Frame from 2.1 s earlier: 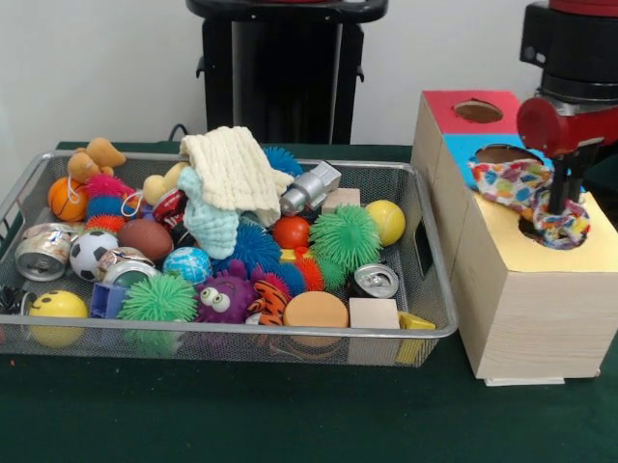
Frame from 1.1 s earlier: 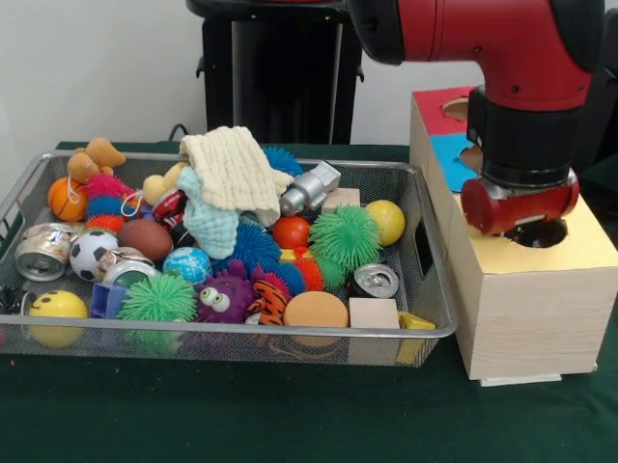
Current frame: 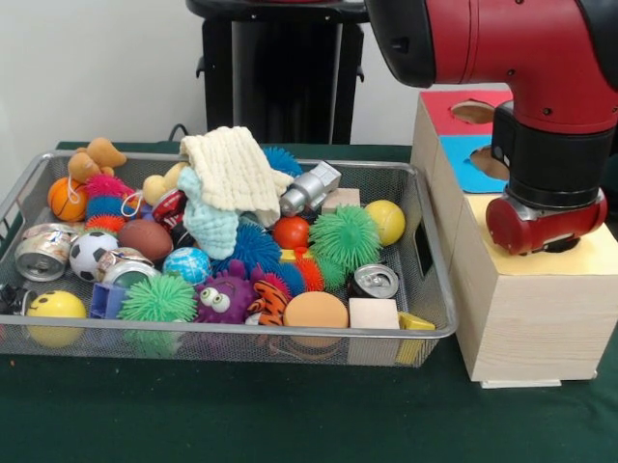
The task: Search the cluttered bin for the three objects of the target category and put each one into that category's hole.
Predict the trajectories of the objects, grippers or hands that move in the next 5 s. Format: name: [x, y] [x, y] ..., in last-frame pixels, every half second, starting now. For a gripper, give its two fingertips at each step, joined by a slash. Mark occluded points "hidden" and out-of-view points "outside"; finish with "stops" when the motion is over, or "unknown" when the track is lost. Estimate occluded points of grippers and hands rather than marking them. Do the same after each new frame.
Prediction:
gripper: [531, 299]/[531, 299] [530, 297]/[530, 298] [530, 297]/[529, 297] [526, 296]/[526, 296] [530, 296]/[530, 296] [530, 294]/[526, 295] [544, 300]/[541, 302] [553, 302]/[550, 304] [533, 286]/[528, 289] [533, 237]/[522, 242] [544, 193]/[519, 202]

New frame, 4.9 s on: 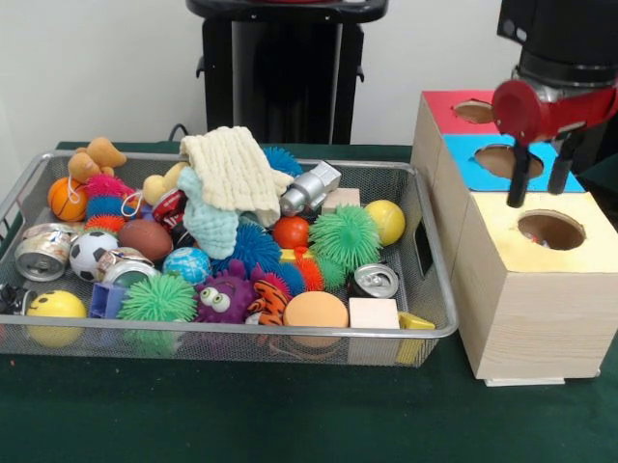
gripper: [543, 201]/[523, 209] [539, 174]/[507, 183] [423, 169]/[380, 175] [255, 178]/[209, 181] [250, 204]/[207, 209] [295, 221]/[255, 229] [304, 230]/[265, 240] [259, 235]/[218, 245] [216, 234]/[175, 244] [162, 188]/[124, 196] [94, 132]/[56, 138]

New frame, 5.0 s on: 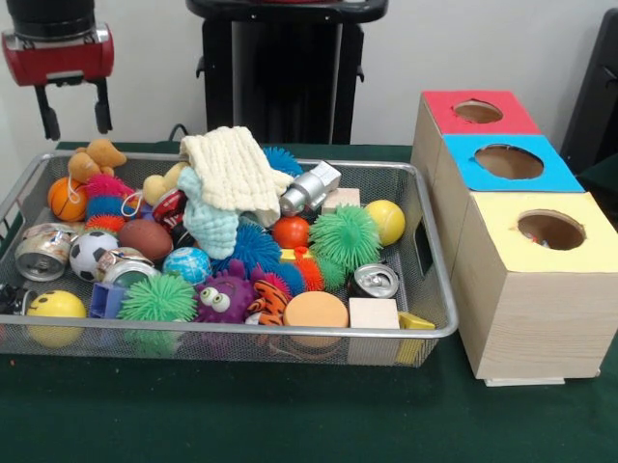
gripper: [94, 132]/[56, 138] [95, 129]/[57, 137] [129, 150]/[95, 161] [142, 169]/[111, 181] [138, 176]/[108, 188] [114, 162]/[82, 174] [76, 136]/[43, 149] [73, 135]/[42, 149] [90, 128]/[61, 141] [115, 93]/[89, 105] [140, 104]/[119, 116]

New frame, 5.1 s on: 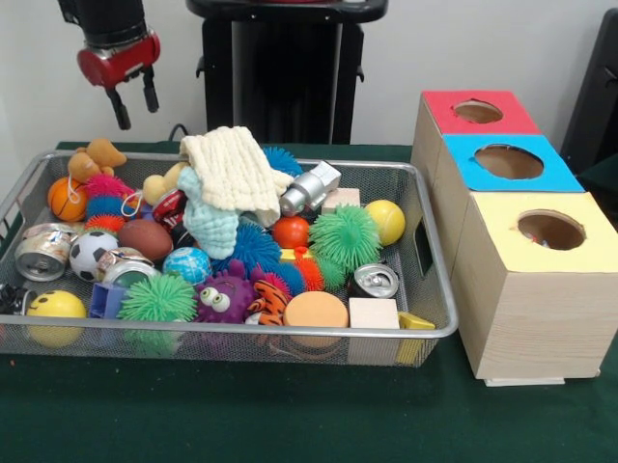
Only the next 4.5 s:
small brown plush toy: [96, 160] [96, 160] [96, 160] [96, 160] [96, 160] [96, 160] [96, 160] [96, 160] [96, 160] [82, 161]
gripper: [154, 113]/[135, 127] [139, 96]/[117, 109] [101, 80]/[77, 94] [111, 109]/[90, 124] [140, 133]/[122, 148] [138, 139]/[120, 155] [126, 148]/[106, 163] [125, 154]/[104, 169] [126, 155]/[106, 170] [101, 156]/[80, 171]

